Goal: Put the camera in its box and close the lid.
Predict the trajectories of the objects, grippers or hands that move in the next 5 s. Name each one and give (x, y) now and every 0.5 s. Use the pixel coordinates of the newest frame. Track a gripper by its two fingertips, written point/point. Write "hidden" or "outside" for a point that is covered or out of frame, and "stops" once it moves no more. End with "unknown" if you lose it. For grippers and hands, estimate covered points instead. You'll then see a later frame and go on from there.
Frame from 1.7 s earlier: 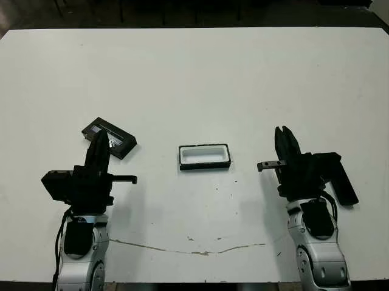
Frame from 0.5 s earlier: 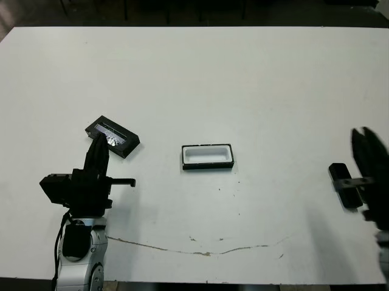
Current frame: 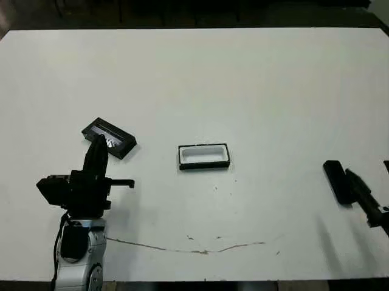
slim black camera: (340, 182) (340, 183) (341, 183) (343, 184) (344, 185) (347, 184) (342, 176) (324, 140) (250, 96) (236, 119) (223, 143)
left gripper: (98, 135)/(103, 135) (98, 136)/(102, 136) (97, 136)/(102, 136) (97, 136)/(102, 136) (97, 137)/(102, 137) (97, 137)/(102, 137) (98, 137)/(103, 137) (98, 138)/(103, 138) (101, 141)/(106, 141) stops
right gripper: (346, 169)/(384, 161) (336, 179)/(380, 170) (325, 189)/(376, 179) (331, 191)/(376, 186) (336, 192)/(376, 193) (341, 194)/(366, 196) (336, 190)/(357, 188) (321, 155)/(341, 150) (259, 112)/(268, 97) (248, 130)/(252, 115) (237, 148)/(236, 132)

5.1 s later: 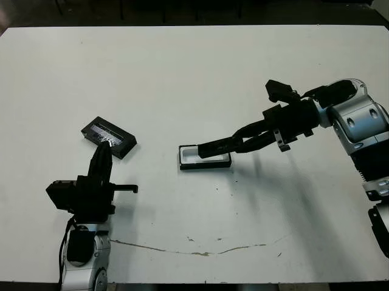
slim black camera: (221, 147) (219, 149) (212, 152) (205, 154) stops
left gripper: (103, 142)/(108, 142) (103, 142)/(108, 142) (104, 143)/(109, 143) (104, 144)/(109, 144) (104, 145)/(109, 145) (104, 145)/(109, 145) (104, 145)/(108, 145) (74, 114)/(79, 116) (62, 100)/(65, 102) (71, 122)/(73, 124) (74, 144)/(75, 146)
right gripper: (235, 152)/(233, 136) (233, 153)/(231, 138) (226, 157)/(225, 141) (220, 158)/(218, 143) (224, 158)/(218, 137) (234, 159)/(223, 125) (232, 141)/(236, 100) (246, 132)/(266, 105) (270, 131)/(281, 121) (281, 124)/(287, 119) (286, 121)/(292, 116)

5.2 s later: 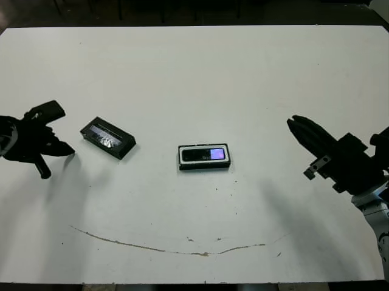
black box lid with label: (109, 138) (109, 138) (110, 137) (114, 135) (120, 134) (127, 134) (135, 134) stops
left gripper: (74, 150)/(75, 152) (75, 141)/(76, 143) (79, 138)/(80, 140) (89, 132)/(91, 134) (101, 126)/(103, 129) (114, 121)/(116, 124) (127, 117)/(129, 120) (123, 110)/(125, 113) (89, 93)/(93, 96) (106, 99)/(119, 107) (127, 122)/(153, 144)
right gripper: (288, 120)/(293, 116) (289, 119)/(295, 115) (291, 120)/(296, 115) (291, 120)/(297, 116) (293, 122)/(298, 117) (294, 124)/(300, 120) (296, 127)/(302, 123) (297, 128)/(303, 124) (297, 129)/(302, 124) stops

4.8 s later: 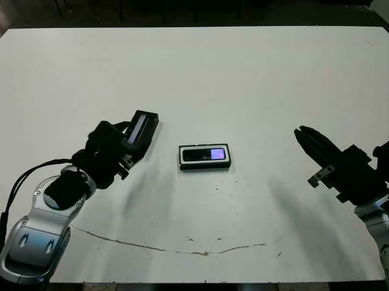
black box lid with label: (138, 133) (138, 133) (138, 133) (138, 133) (138, 133) (137, 132) (133, 130) (130, 129) (138, 124) (158, 125) (172, 133)
left gripper: (131, 122)/(151, 141) (121, 123)/(156, 150) (119, 122)/(156, 145) (117, 126)/(153, 143) (117, 132)/(151, 143) (119, 129)/(151, 140) (120, 126)/(146, 135) (119, 124)/(143, 133) (127, 118)/(151, 130) (149, 117)/(168, 136) (163, 124)/(178, 147)

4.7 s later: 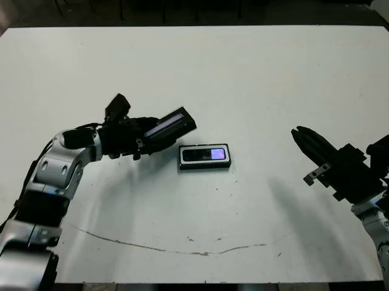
black box lid with label: (168, 128) (174, 137) (180, 146) (188, 149) (196, 149) (202, 151) (207, 154) (211, 156) (211, 157) (205, 156) (203, 156)
left gripper: (159, 119)/(176, 141) (166, 127)/(179, 150) (173, 135)/(183, 159) (181, 138)/(190, 164) (189, 137)/(198, 165) (196, 138)/(204, 166) (203, 141)/(210, 168) (209, 143)/(215, 171) (210, 141)/(214, 172) (205, 135)/(208, 173) (165, 130)/(172, 168)

